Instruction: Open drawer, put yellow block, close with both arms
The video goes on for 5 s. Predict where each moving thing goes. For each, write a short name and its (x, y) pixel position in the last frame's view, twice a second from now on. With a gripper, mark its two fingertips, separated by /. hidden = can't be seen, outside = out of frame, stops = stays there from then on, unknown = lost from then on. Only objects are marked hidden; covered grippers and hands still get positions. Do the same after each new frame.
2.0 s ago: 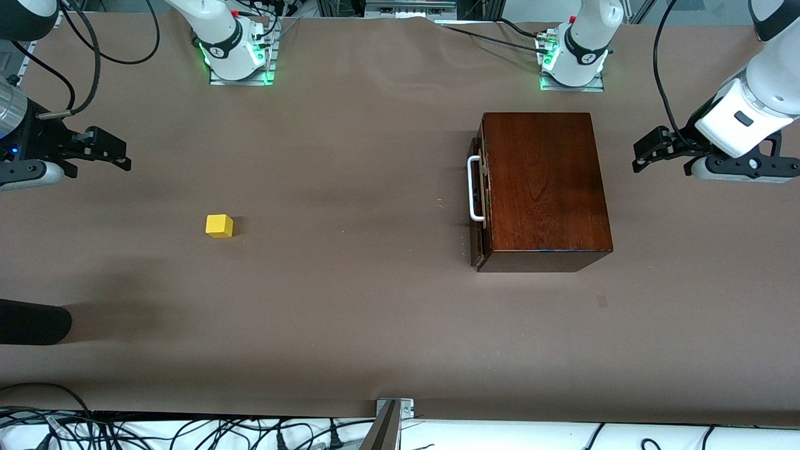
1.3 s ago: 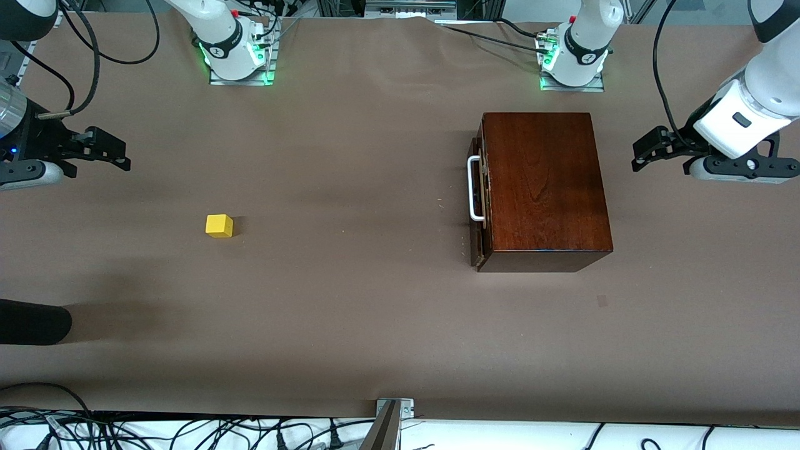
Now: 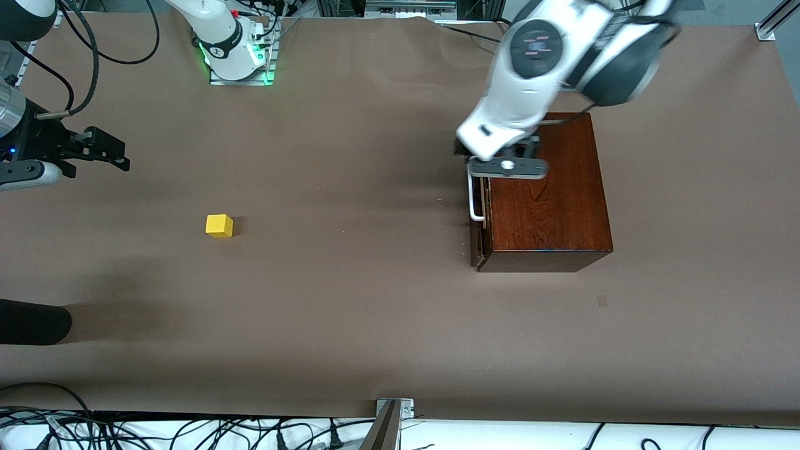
wooden drawer with white handle: (480, 190) (480, 190) (480, 190) (480, 190) (476, 190) (472, 190) (463, 190) stops
robot's left gripper: (470, 154)/(513, 156) (434, 164)/(470, 163) (444, 175)/(479, 172) (445, 179)/(479, 176) (437, 185)/(470, 183) (420, 185)/(454, 185) (395, 184)/(429, 184) (385, 184)/(419, 184) (408, 172)/(446, 174) (464, 179)/(510, 183) (561, 192)/(612, 195)
robot's right gripper: (77, 173)/(126, 167) (77, 173)/(126, 167) (70, 175)/(119, 170) (69, 177)/(119, 171) (82, 189)/(130, 184) (111, 207)/(155, 202) (146, 228)/(185, 223) (177, 235)/(212, 231) (192, 228)/(225, 225) (202, 227)/(229, 224) (208, 235)/(227, 233)

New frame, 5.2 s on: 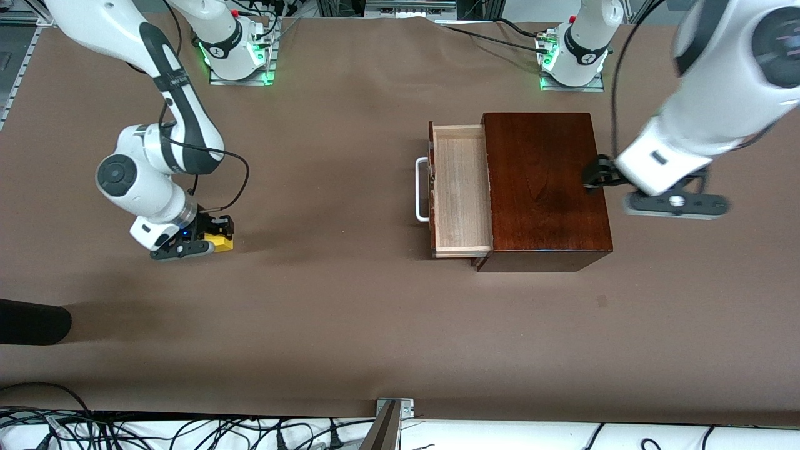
yellow block: (220, 240) (238, 244) (322, 212) (413, 170) (457, 151) (456, 154) (449, 160) (449, 164) (449, 167) stops
robot's left gripper: (592, 189)/(644, 192) (645, 189)/(697, 189) (642, 174)/(692, 180) (640, 173)/(689, 180) (638, 173)/(688, 180) (637, 173)/(687, 180) (637, 173)/(687, 180) (634, 172)/(684, 179) (630, 171)/(680, 179) (631, 171)/(681, 179) (630, 156)/(678, 170)
robot's right gripper: (208, 240)/(228, 237) (224, 245)/(246, 238) (308, 216)/(328, 203) (408, 174)/(419, 157) (463, 159)/(467, 142) (454, 165)/(453, 147) (448, 171)/(446, 153) (448, 175)/(446, 157) (450, 180)/(448, 162) (453, 185)/(451, 154) (418, 195)/(424, 158)

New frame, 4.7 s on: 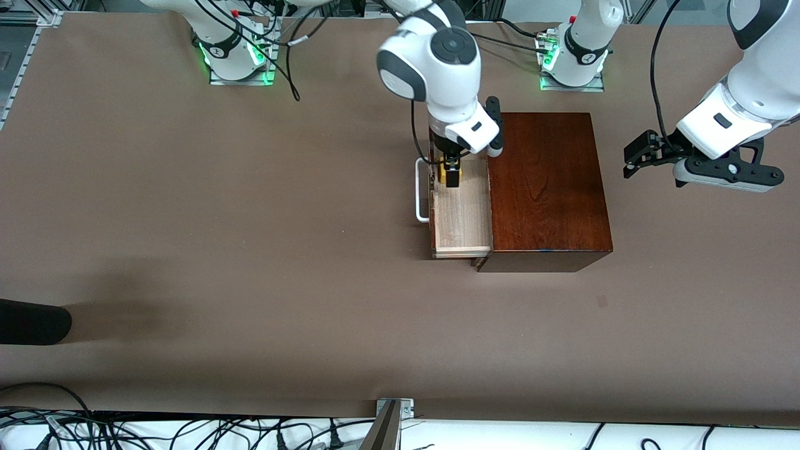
yellow block: (450, 171) (450, 171) (450, 171) (450, 171) (451, 171) (452, 171) (456, 171) (472, 172) (484, 172) hidden hidden
wooden drawer with white handle: (458, 190) (458, 190) (458, 190) (458, 190) (459, 190) (460, 191) (463, 191) (471, 191) (478, 191) stops
robot's left gripper: (631, 171)/(681, 179) (627, 150)/(672, 173) (545, 104)/(566, 144) (448, 116)/(457, 157) (410, 148)/(405, 184) (415, 159)/(409, 192) (428, 162)/(423, 196) (450, 162)/(445, 196) (470, 168)/(469, 203) (474, 170)/(472, 205) (467, 167)/(468, 207)
robot's right gripper: (451, 186)/(450, 153) (378, 211)/(392, 172) (217, 228)/(259, 187) (103, 205)/(158, 174) (117, 192)/(165, 170) (128, 195)/(175, 178) (129, 195)/(175, 179) (130, 193)/(176, 179) (119, 188)/(167, 176) stops

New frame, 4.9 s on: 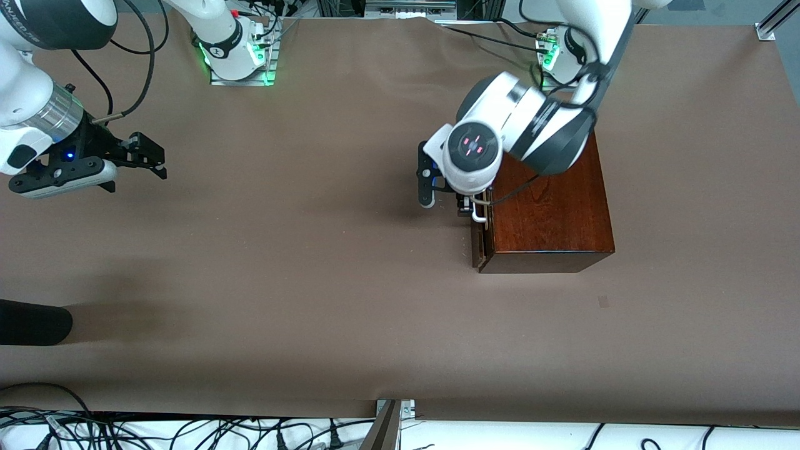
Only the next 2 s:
robot's left gripper: (465, 167)/(465, 205) (535, 191)/(548, 235) (625, 202)/(653, 243) (659, 187)/(706, 211) (666, 178)/(716, 181)

